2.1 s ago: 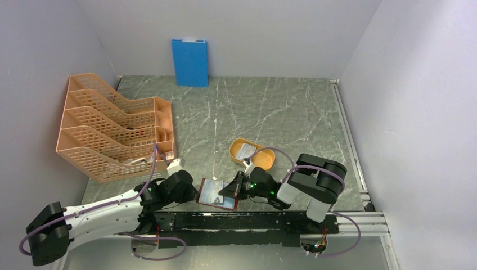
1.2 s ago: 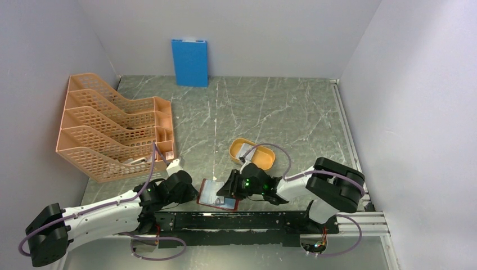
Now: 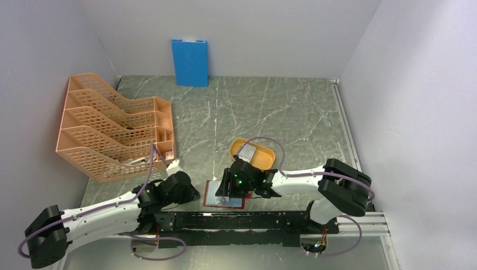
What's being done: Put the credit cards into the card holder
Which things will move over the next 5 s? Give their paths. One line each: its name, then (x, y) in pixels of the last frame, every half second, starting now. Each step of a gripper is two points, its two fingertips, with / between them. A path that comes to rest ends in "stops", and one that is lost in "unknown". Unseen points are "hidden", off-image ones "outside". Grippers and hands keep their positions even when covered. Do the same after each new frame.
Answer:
robot's left gripper: (198, 194)/(198, 194) (203, 194)/(203, 194) (204, 190)/(206, 190) (214, 190)/(214, 190) (214, 191)/(214, 191) (213, 191)/(213, 191) (213, 188)/(214, 187) (198, 196)/(199, 196) (203, 195)/(203, 195) stops
robot's right gripper: (216, 194)/(225, 195) (219, 191)/(228, 191) (217, 189)/(227, 189) (218, 190)/(227, 189) (218, 190)/(228, 189) (221, 188)/(230, 188) (229, 189)/(232, 189) (229, 188)/(231, 188) (228, 192)/(228, 192) stops

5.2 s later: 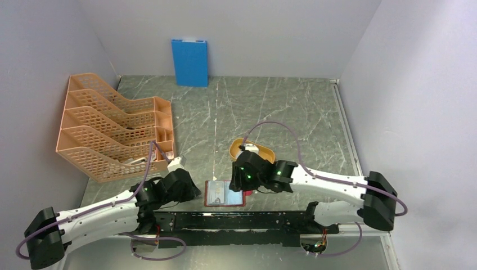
robot's left gripper: (198, 192)/(200, 192) (197, 192)/(199, 192) (203, 195)/(205, 194) (211, 193)/(213, 193) (201, 191)/(203, 191) (195, 189)/(198, 188) (194, 184)/(197, 183) (200, 184)/(207, 183) (203, 187)/(210, 187) (204, 191)/(211, 190) (208, 190)/(208, 190)
robot's right gripper: (230, 187)/(239, 186) (248, 190)/(258, 190) (251, 185)/(251, 185) (230, 182)/(230, 182) (213, 182)/(213, 182) (198, 186)/(207, 184) (218, 170)/(223, 169) (226, 189)/(228, 188) (217, 191)/(220, 190) (216, 191)/(219, 190) (218, 191)/(223, 190)

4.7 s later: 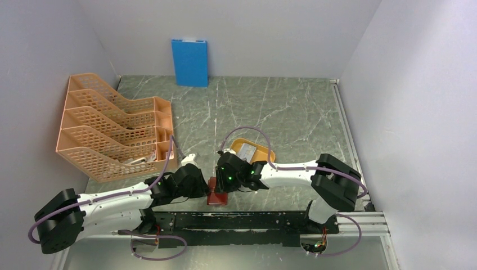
red card holder: (218, 191) (218, 190) (217, 190) (216, 190) (216, 190) (215, 189) (214, 166) (231, 128) (244, 115) (243, 117) (241, 119)
robot's left gripper: (208, 190)/(210, 190) (207, 190)/(208, 190) (207, 190)/(207, 190) (206, 190)/(207, 190) (207, 190)/(207, 190) (206, 191)/(206, 191) (195, 166)/(204, 163) (182, 112)/(199, 108) (215, 116)/(233, 115) (229, 121)/(243, 118) (240, 117)/(242, 117)
robot's right gripper: (215, 191)/(219, 190) (222, 194)/(231, 193) (222, 196)/(231, 198) (217, 197)/(225, 200) (214, 198)/(219, 201) (214, 199)/(216, 200) (211, 174)/(214, 173) (246, 113)/(250, 111) (255, 116)/(258, 114) stops

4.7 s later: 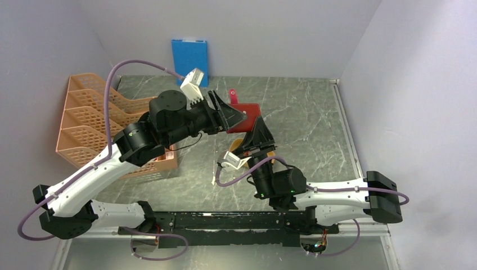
red card holder: (243, 118) (239, 120) (205, 119) (223, 148) (225, 153) (222, 159) (219, 160) (223, 155) (230, 140) (234, 129) (236, 124)
robot's left gripper: (235, 119)/(246, 116) (235, 119)/(238, 118) (197, 114)/(199, 115) (220, 147)/(220, 151) (219, 152)/(219, 157) (215, 159)/(214, 164) (213, 159)/(212, 164) (197, 134)/(199, 165) (203, 121)/(203, 145) (228, 123)/(226, 138) (235, 128)/(233, 137)
robot's right gripper: (254, 117)/(257, 116) (246, 123)/(257, 115) (231, 147)/(248, 121) (238, 173)/(237, 140) (247, 173)/(245, 139) (232, 171)/(233, 139) (223, 167)/(222, 160) (231, 161)/(231, 158) (237, 145)/(237, 142) (239, 135)/(239, 133) (242, 130)/(242, 128)

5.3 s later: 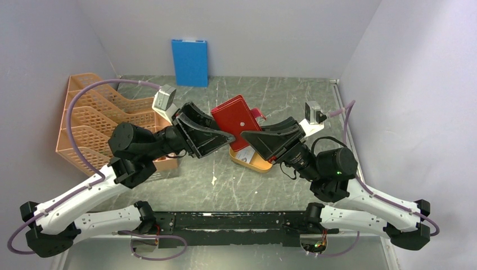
red card holder: (237, 123) (238, 123) (236, 124) (231, 128) (224, 136) (222, 139) (219, 142) (218, 143) (217, 143) stops
robot's left gripper: (236, 128)/(234, 136) (237, 128)/(236, 135) (234, 130)/(234, 131) (225, 130)/(225, 130) (219, 144)/(220, 144) (216, 145)/(217, 145) (215, 145)/(216, 146) stops
robot's right gripper: (242, 130)/(242, 127) (242, 130)/(242, 128) (242, 131)/(242, 129) (256, 140)/(260, 130) (250, 131)/(258, 127) (248, 133)/(253, 130) (244, 133)/(249, 130) (242, 133)/(245, 131) (243, 133)/(246, 131) (242, 132)/(244, 131) (242, 132)/(242, 132)

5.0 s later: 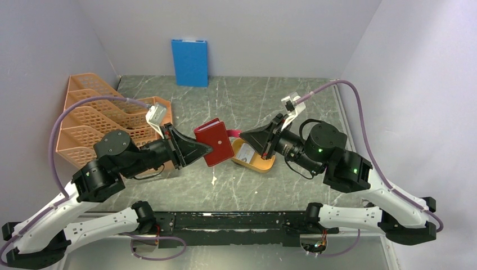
red card holder: (214, 142) (219, 135) (218, 132) (219, 132) (219, 132) (220, 132) (219, 132) (219, 132) (218, 133) (217, 134) (216, 138)
robot's left gripper: (212, 146)/(212, 146) (216, 138)/(217, 138) (216, 135)/(217, 136) (216, 135)/(217, 136) (217, 136)/(218, 136) (217, 136)/(218, 136) (217, 136)/(218, 136) (217, 137)/(218, 137) (218, 137)/(218, 137) (216, 138)/(217, 139) (214, 141)/(214, 142)
robot's right gripper: (241, 133)/(241, 133) (232, 134)/(233, 134) (230, 134)/(230, 134) (229, 132)/(230, 132) (228, 132)/(228, 132) (226, 131)/(226, 131) (225, 131)/(225, 131) (223, 132)/(223, 132) (221, 133)/(221, 133) (219, 135)/(219, 135) (218, 142)/(226, 136)

